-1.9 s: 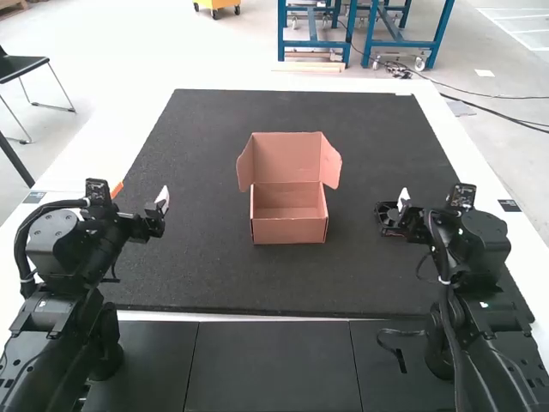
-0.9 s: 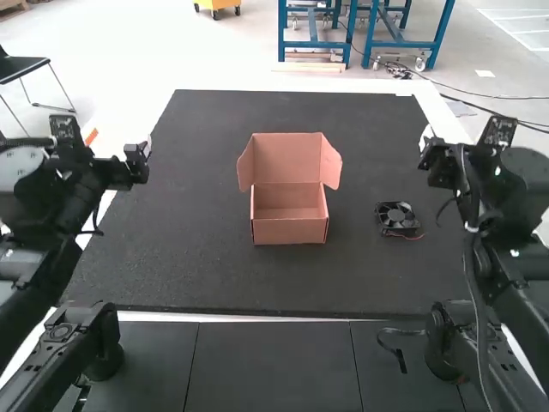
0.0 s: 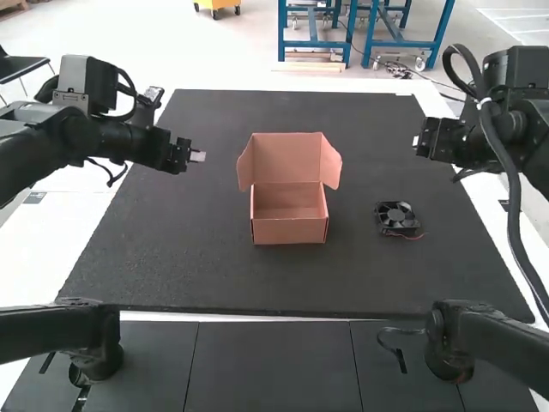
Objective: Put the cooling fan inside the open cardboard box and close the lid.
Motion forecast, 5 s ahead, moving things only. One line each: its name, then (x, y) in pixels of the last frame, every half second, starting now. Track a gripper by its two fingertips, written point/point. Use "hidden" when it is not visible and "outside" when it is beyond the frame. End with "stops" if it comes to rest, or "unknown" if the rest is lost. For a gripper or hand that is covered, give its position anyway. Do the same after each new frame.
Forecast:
robot's left gripper: (168, 148)/(202, 156) (199, 148)/(233, 157) (190, 146)/(227, 154) (190, 146)/(227, 153) (190, 146)/(227, 152) (190, 146)/(227, 152) (189, 146)/(226, 151) (188, 144)/(225, 149) (186, 137)/(224, 140) (183, 153)/(221, 158) (179, 172)/(215, 180)
robot's right gripper: (418, 147)/(463, 154) (413, 167)/(454, 173) (439, 193)/(479, 194) (417, 204)/(452, 204) (409, 203)/(442, 203) (412, 211)/(446, 212) (412, 213)/(445, 214) (412, 214)/(445, 214) (413, 223)/(445, 223) (412, 221)/(425, 222) (409, 214)/(409, 214)

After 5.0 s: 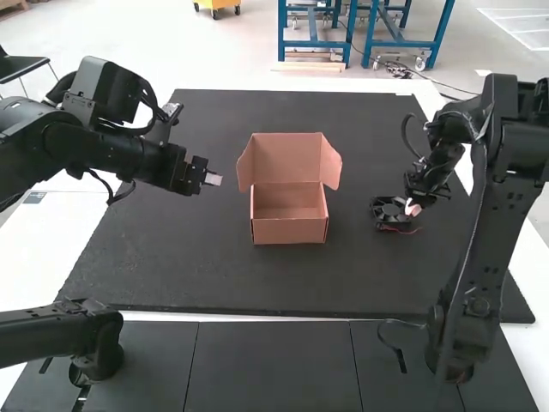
black cooling fan: (391, 214) (392, 195) (387, 200) (354, 208) (314, 206) (302, 209) (291, 207) (278, 200) (276, 194) (286, 192) (286, 192)
robot's left gripper: (179, 172)/(215, 180) (175, 172)/(213, 182) (172, 178)/(209, 190) (171, 174)/(208, 187) (172, 170)/(210, 182) (173, 167)/(211, 180) (174, 163)/(212, 175) (175, 159)/(213, 171) (176, 157)/(214, 169) stops
robot's right gripper: (409, 214)/(409, 214) (410, 196)/(410, 196) (409, 202)/(409, 202) (380, 210)/(380, 210) (341, 209)/(341, 209) (333, 208)/(333, 208) (315, 210)/(315, 210) (298, 201)/(298, 201) (298, 194)/(298, 194) (306, 195)/(306, 195) (303, 193)/(303, 193)

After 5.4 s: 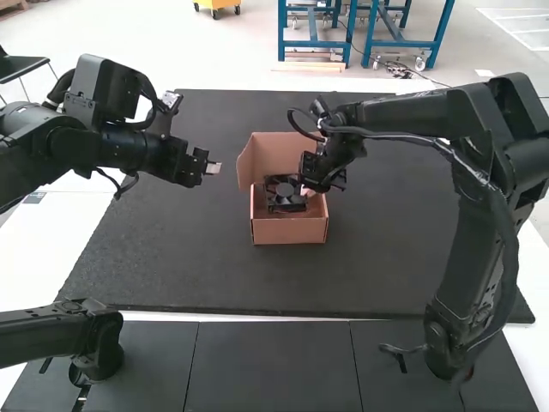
black cooling fan: (286, 192) (287, 193) (287, 196) (294, 217) stops
robot's left gripper: (176, 156)/(214, 167) (177, 156)/(215, 167) (177, 154)/(216, 164) (178, 152)/(216, 162) (182, 156)/(220, 166) (191, 159)/(228, 167) (189, 160)/(227, 168) (182, 166)/(220, 173) (190, 170)/(226, 176) (192, 172)/(228, 179) (206, 176)/(241, 183)
robot's right gripper: (305, 193)/(305, 193) (306, 193)/(306, 193) (307, 196)/(307, 196) (302, 204)/(321, 207) (299, 192)/(327, 195) (325, 182)/(352, 174) (327, 185)/(353, 173) (346, 180)/(374, 168) (347, 185)/(374, 173) (345, 191)/(372, 179) (339, 194)/(365, 184)

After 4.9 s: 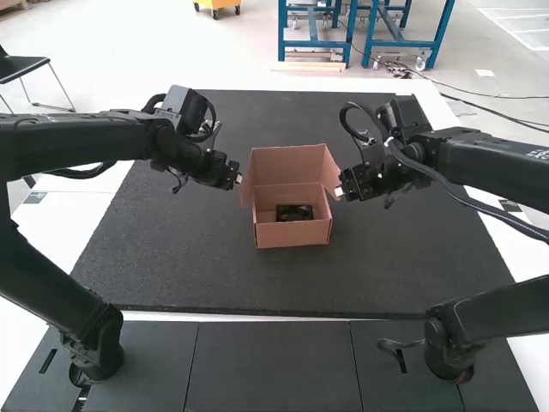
brown cardboard box with lid: (292, 196) (292, 196) (292, 196) (292, 196) (292, 196) (292, 196) (292, 196) (292, 197) (292, 201) (293, 205) (293, 207)
robot's left gripper: (201, 174)/(236, 180) (216, 173)/(250, 179) (216, 174)/(250, 180) (215, 175)/(250, 182) (215, 175)/(249, 182) (215, 175)/(249, 182) (215, 175)/(249, 182) (214, 177)/(248, 184) (211, 179)/(246, 186) (206, 187)/(240, 194) (199, 165)/(235, 170)
robot's right gripper: (339, 193)/(366, 182) (336, 189)/(362, 179) (342, 180)/(350, 177) (339, 180)/(349, 176) (338, 183)/(344, 181) (338, 179)/(338, 179) (334, 180)/(335, 180) (328, 184)/(328, 184) (330, 193)/(330, 193) (332, 201)/(332, 201) (322, 205)/(345, 200)

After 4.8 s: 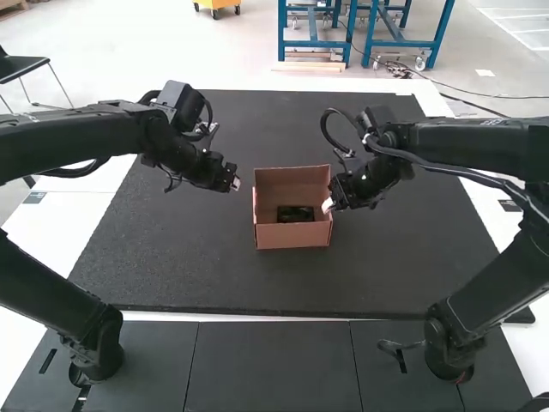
robot's left gripper: (198, 180)/(234, 186) (201, 145)/(237, 149) (219, 147)/(255, 153) (231, 146)/(266, 153) (237, 151)/(271, 158) (226, 182)/(260, 191) (227, 196)/(259, 206) (230, 207)/(261, 216) (220, 198)/(254, 206) (178, 158)/(215, 161) (136, 146)/(177, 151)
robot's right gripper: (326, 210)/(341, 207) (328, 185)/(352, 180) (355, 186)/(383, 180) (363, 187)/(392, 182) (362, 187)/(390, 183) (361, 185)/(389, 182) (358, 186)/(385, 183) (357, 186)/(384, 183) (356, 184)/(384, 181) (350, 161)/(378, 159) (360, 140)/(399, 141)

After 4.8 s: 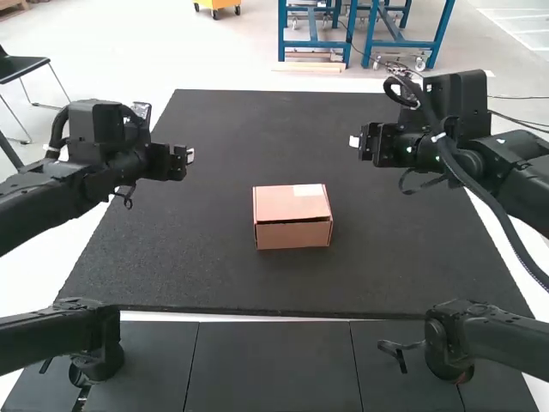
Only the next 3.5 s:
robot's left gripper: (149, 149)/(189, 153) (131, 162)/(173, 168) (122, 163)/(166, 170) (130, 168)/(170, 176) (134, 187)/(172, 194) (126, 192)/(166, 198) (120, 193)/(161, 197) (120, 192)/(162, 198)
robot's right gripper: (354, 141)/(389, 141) (384, 136)/(424, 138) (391, 165)/(431, 166) (392, 179)/(432, 178) (385, 198)/(423, 197) (397, 197)/(437, 199) (404, 198)/(444, 200) (406, 198)/(447, 200)

